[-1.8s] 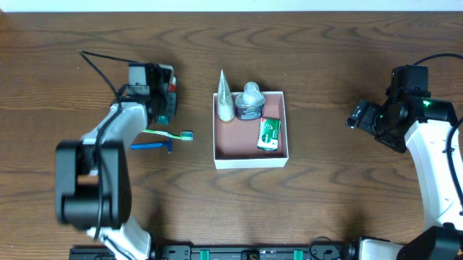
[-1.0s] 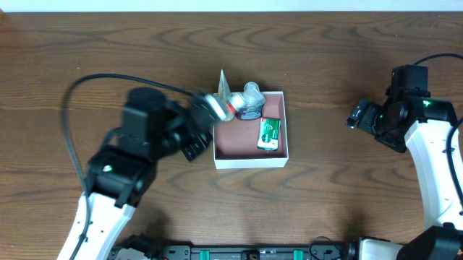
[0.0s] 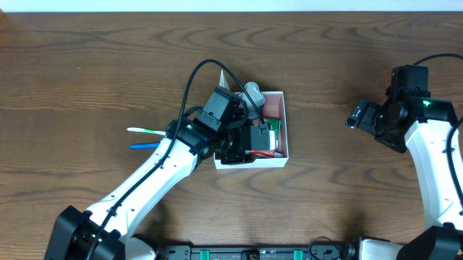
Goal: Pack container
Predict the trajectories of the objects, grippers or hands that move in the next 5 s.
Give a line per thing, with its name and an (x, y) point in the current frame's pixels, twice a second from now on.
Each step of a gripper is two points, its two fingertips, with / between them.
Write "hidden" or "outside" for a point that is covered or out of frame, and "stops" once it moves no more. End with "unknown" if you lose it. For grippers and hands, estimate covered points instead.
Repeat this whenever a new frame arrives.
blue razor: (152, 146) hidden (152, 146) (152, 146) (152, 146) (152, 146) (152, 146) (151, 149) (153, 143) (193, 128) hidden
robot's left gripper: (267, 130)/(267, 151) (257, 116)/(266, 151) (114, 109)/(159, 110) (129, 129)/(162, 115) (141, 141)/(167, 119) (149, 150)/(164, 119) (157, 157)/(164, 135) (157, 150)/(160, 142) (161, 145)/(162, 144) (189, 107)/(190, 108) (256, 143)/(256, 144)

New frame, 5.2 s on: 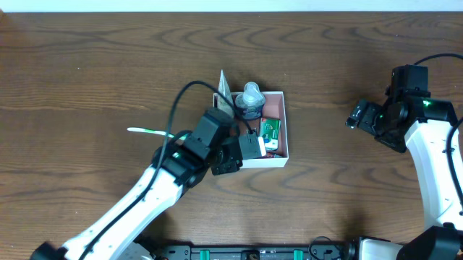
green and white toothbrush: (161, 134) (161, 134) (161, 134) (161, 134) (161, 134) (160, 134) (159, 138) (155, 144) (153, 127) (183, 108) (250, 121)
robot's left gripper: (252, 140)/(252, 141) (257, 120)/(261, 142) (204, 120)/(228, 138) (134, 120)/(160, 108) (151, 122)/(167, 103) (160, 142)/(174, 124) (161, 154)/(177, 137) (168, 149)/(173, 144) (170, 143)/(171, 143) (186, 92)/(187, 92) (255, 127)/(255, 127)

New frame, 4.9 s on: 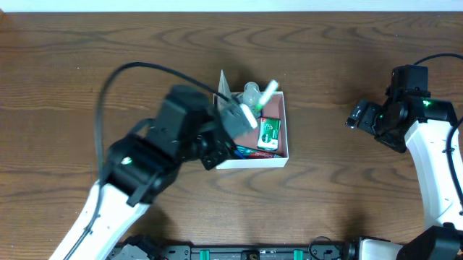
green and white toothbrush: (250, 118) (250, 130) (250, 141) (250, 147) stops
robot's left gripper: (247, 122)/(248, 123) (258, 131)/(259, 132) (250, 112)/(252, 141) (253, 103)/(262, 144) (212, 140)/(230, 182) (196, 152)/(226, 186) (143, 117)/(187, 137) (129, 126)/(175, 142) (140, 133)/(181, 147) (145, 137)/(184, 151) (145, 137)/(184, 151)

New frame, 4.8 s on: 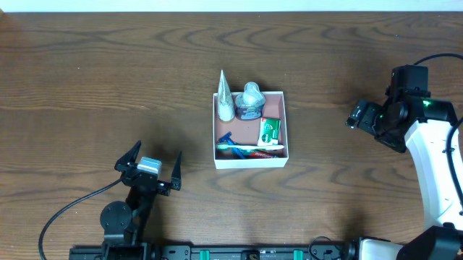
robot's right gripper: (352, 120)/(385, 138) (352, 120)/(385, 138) (357, 116)/(391, 134) (357, 118)/(397, 124) (329, 141)/(367, 133) (322, 150)/(359, 142) (321, 151)/(360, 141) (323, 151)/(362, 141) stops

